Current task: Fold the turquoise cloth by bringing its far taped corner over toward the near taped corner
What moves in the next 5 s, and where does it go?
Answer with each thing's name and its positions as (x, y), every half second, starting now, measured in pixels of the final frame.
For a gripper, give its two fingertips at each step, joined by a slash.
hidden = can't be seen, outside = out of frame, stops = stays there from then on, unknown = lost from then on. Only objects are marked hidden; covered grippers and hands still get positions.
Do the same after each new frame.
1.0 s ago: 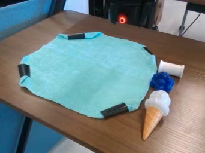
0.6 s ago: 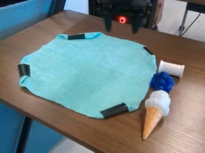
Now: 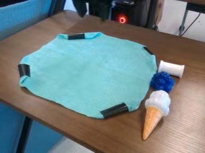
turquoise cloth: (90, 72) (90, 72) (90, 72) (90, 72) (90, 72) (90, 71) (89, 71) (89, 70) (90, 69) (91, 70) (93, 76)
black robot gripper: (82, 18)/(104, 22) (65, 12)/(82, 25) (64, 20)/(81, 32) (63, 28)/(79, 40) (63, 29)/(78, 41) (64, 30)/(78, 41) (65, 33)/(77, 40) (70, 36)/(75, 39) (77, 35)/(81, 38) (83, 40)/(87, 43) (87, 68)/(91, 72)

